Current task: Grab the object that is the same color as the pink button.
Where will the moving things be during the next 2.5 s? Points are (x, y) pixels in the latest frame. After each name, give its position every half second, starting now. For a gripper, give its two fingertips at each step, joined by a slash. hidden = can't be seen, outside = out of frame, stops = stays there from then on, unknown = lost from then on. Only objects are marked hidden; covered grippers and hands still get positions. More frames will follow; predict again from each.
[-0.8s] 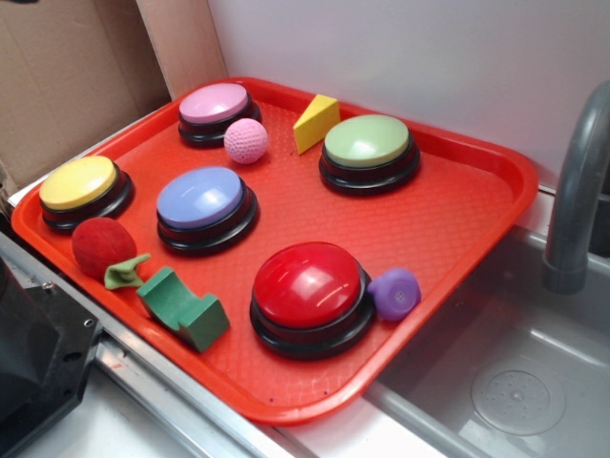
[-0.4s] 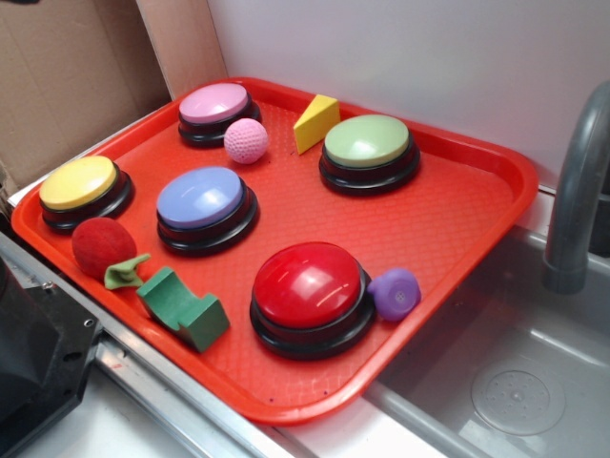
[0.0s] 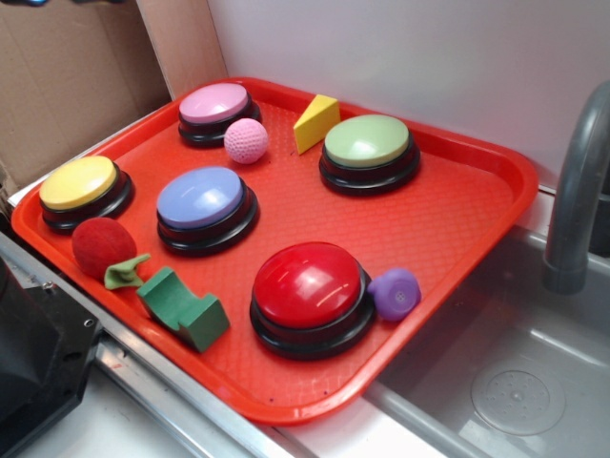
robot's right gripper: (47, 15)/(109, 13) (144, 66)/(218, 55) (186, 109)/(255, 93) (211, 144)/(275, 127) (218, 153)/(279, 134) (227, 152)/(275, 137)

